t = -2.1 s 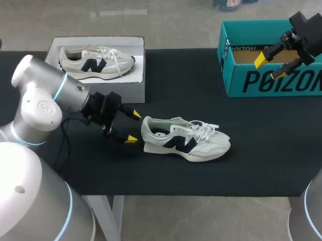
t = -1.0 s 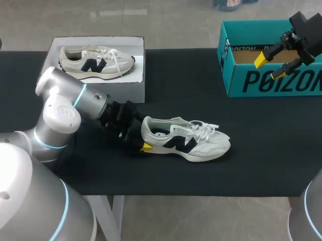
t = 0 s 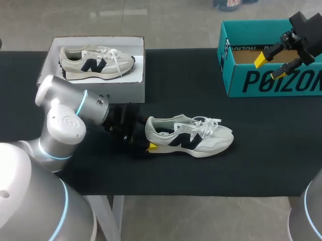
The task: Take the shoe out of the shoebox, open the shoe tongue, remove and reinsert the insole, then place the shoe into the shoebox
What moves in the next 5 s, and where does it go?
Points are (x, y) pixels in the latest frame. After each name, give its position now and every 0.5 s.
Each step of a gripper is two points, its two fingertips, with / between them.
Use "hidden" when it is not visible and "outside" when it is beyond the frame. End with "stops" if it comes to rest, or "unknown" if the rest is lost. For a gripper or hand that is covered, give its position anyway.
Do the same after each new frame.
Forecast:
robot's right gripper: (256, 67)/(271, 76) (240, 82)/(258, 91) (192, 105)/(218, 114) (168, 119)/(196, 123) (160, 126)/(187, 124) (167, 127)/(193, 124) (178, 130)/(194, 126) (190, 124)/(190, 124) (204, 116)/(205, 116) (222, 118)/(223, 117) (204, 116)/(223, 113)

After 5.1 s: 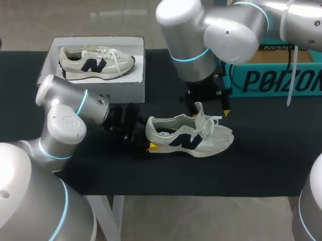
robot's right gripper: (200, 118)/(224, 115) (215, 119)/(221, 119) (224, 126)/(228, 126) (193, 114)/(218, 109) (188, 114)/(211, 104) (184, 105)/(191, 97) (185, 101)/(185, 101) (172, 109)/(172, 109) (177, 116)/(177, 116) (170, 121)/(170, 121) (179, 125)/(179, 125)

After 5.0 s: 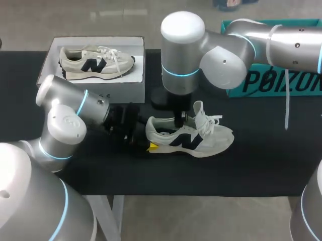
black insole: (190, 139) (190, 139) (190, 139) (190, 139) (190, 139) (189, 139) (188, 134) (174, 112) (163, 95) (168, 85) (168, 69)
robot's right gripper: (179, 125)/(179, 125) (179, 133)/(179, 133) (178, 132)/(178, 132) (180, 140)/(181, 133) (181, 144)/(181, 137) (178, 138)/(178, 137) (181, 124)/(181, 124) (175, 105)/(176, 104) (160, 88)/(160, 87) (166, 77)/(166, 76) (167, 62)/(167, 62)

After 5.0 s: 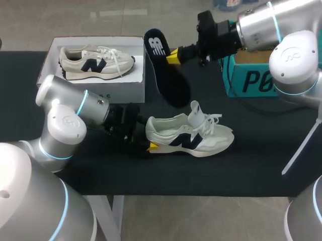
black insole: (168, 69) (179, 61) (184, 65) (190, 81) (192, 92) (194, 100) (202, 103) (211, 103) (217, 104) (218, 106) (217, 110)
robot's left gripper: (158, 131)/(157, 147) (158, 131)/(157, 147) (158, 131)/(157, 147) (158, 131)/(157, 147) (158, 131)/(157, 147) (150, 127)/(151, 147) (150, 127)/(151, 147) (148, 121)/(150, 143) (149, 119)/(151, 141) (151, 118)/(152, 140) (158, 105)/(159, 128)
robot's right gripper: (167, 62)/(167, 62) (180, 50)/(180, 50) (183, 54)/(183, 54) (194, 69)/(194, 68) (197, 81)/(198, 81) (198, 89)/(198, 89) (207, 90)/(208, 90) (216, 92)/(216, 92) (223, 92)/(223, 92) (224, 94)/(224, 93) (222, 99)/(222, 99)

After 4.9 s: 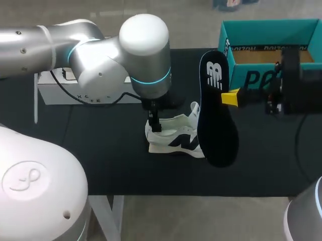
white sneaker with black logo: (189, 136) (189, 136) (189, 137) (189, 137) (188, 136) (188, 136) (187, 126) (185, 120) (185, 119) (186, 119) (183, 113)
black insole: (217, 109) (216, 110) (215, 111) (214, 112) (215, 112) (222, 106) (220, 104) (219, 100) (219, 97) stops
robot's left gripper: (156, 109)/(156, 132) (174, 103)/(174, 125) (183, 118)/(183, 130) (184, 123)/(184, 124) (184, 122)/(184, 122) (184, 122)/(184, 123) (187, 113)/(187, 114) (190, 109)/(190, 110) (190, 108)/(189, 108) (189, 110)/(189, 110) (188, 105)/(187, 104)
robot's right gripper: (223, 98)/(223, 97) (223, 101)/(223, 101) (220, 101)/(221, 100) (218, 101)/(218, 101) (219, 101)/(219, 101) (229, 92)/(229, 92) (229, 92)/(229, 91) (225, 90)/(225, 90) (225, 86)/(225, 86) stops

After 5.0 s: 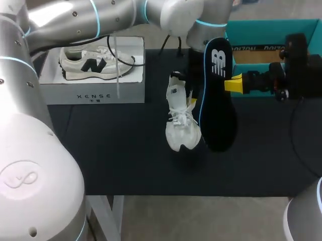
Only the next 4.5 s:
white sneaker with black logo: (183, 113) (188, 115) (190, 118) stops
black insole: (218, 95) (218, 95) (218, 95) (218, 95) (218, 95) (218, 95) (218, 95) (218, 95) (220, 92) (222, 88)
robot's left gripper: (188, 105)/(187, 104) (192, 107)/(191, 106) (196, 112)/(195, 111) (198, 112)/(197, 112) (199, 112)/(196, 111) (203, 114)/(183, 110) (208, 106)/(185, 103) (207, 100)/(182, 98) (215, 84)/(189, 87) (213, 58)/(187, 67)

